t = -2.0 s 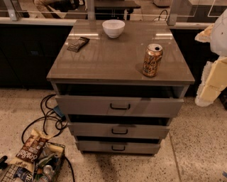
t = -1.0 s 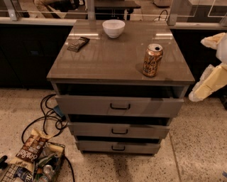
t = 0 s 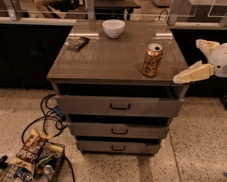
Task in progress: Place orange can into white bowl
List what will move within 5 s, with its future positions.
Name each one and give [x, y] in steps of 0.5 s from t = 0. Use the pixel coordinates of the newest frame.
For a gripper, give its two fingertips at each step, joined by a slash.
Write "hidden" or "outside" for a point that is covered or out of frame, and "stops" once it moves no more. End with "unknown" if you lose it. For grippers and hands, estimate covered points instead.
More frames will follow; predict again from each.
orange can: [153, 60] [153, 60] [153, 60] [153, 60] [153, 60] [153, 60] [153, 60] [152, 60] [151, 60] [151, 58] [153, 52]
robot gripper: [175, 80]/[197, 43] [170, 77]/[192, 44] [167, 78]/[189, 45] [159, 78]/[180, 50] [155, 78]/[175, 52] [150, 75]/[169, 51] [144, 70]/[160, 50] [143, 68]/[157, 51] [143, 65]/[154, 53] [143, 61]/[153, 53] [145, 56]/[156, 47]

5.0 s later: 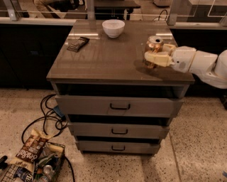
orange can: [153, 52] [155, 39] [150, 32] [142, 20] [135, 4] [131, 0] [126, 1] [125, 4] [122, 7] [119, 10] [116, 11]
robot gripper: [145, 56]/[156, 47] [148, 42]/[158, 34] [143, 33]/[152, 26] [135, 20]/[143, 15] [128, 1]/[137, 0] [123, 0]/[133, 0] [118, 0]/[128, 0] [117, 3]/[127, 1] [114, 7]/[125, 4] [111, 10]/[122, 6] [108, 11]/[119, 7]

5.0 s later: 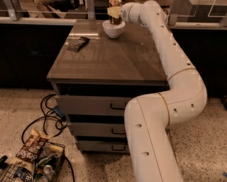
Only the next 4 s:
orange can: [116, 11] [116, 11] [117, 10] [118, 10] [117, 9] [116, 13] [115, 16] stops
robot gripper: [108, 11]/[119, 7] [108, 10]/[120, 7] [109, 10]/[121, 7] [110, 9]/[122, 6] [109, 9]/[121, 6] [108, 13]/[120, 10] [108, 15]/[119, 12] stops

